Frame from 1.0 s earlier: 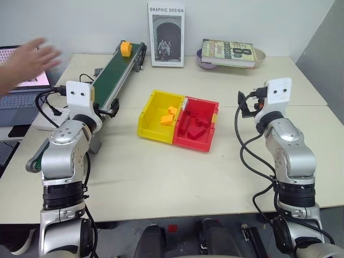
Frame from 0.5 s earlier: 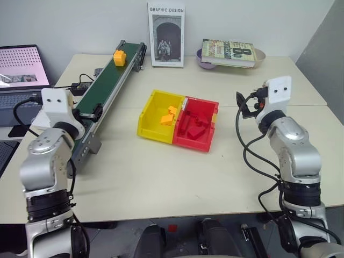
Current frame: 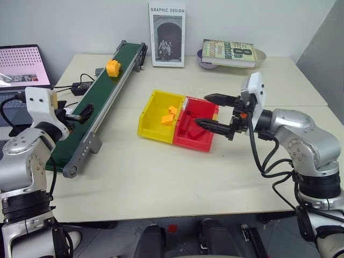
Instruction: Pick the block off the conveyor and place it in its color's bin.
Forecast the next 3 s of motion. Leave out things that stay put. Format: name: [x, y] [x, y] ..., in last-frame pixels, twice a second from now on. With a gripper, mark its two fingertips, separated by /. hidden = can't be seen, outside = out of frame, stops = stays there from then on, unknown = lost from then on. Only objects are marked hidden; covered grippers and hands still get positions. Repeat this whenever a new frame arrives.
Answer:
yellow-orange toy block: [113, 68] [104, 81] [93, 96] [81, 110] [84, 111] [136, 100] [157, 123]
left gripper: [65, 101]/[91, 105] [66, 99]/[92, 103] [69, 100]/[94, 104] [69, 109]/[92, 111] [76, 107]/[96, 111] [132, 92]/[149, 98] [164, 97]/[175, 107]
right gripper: [195, 120]/[204, 97] [188, 122]/[197, 96] [186, 123]/[195, 96] [185, 126]/[193, 98] [187, 123]/[197, 96] [196, 117]/[213, 94] [204, 127]/[221, 104]

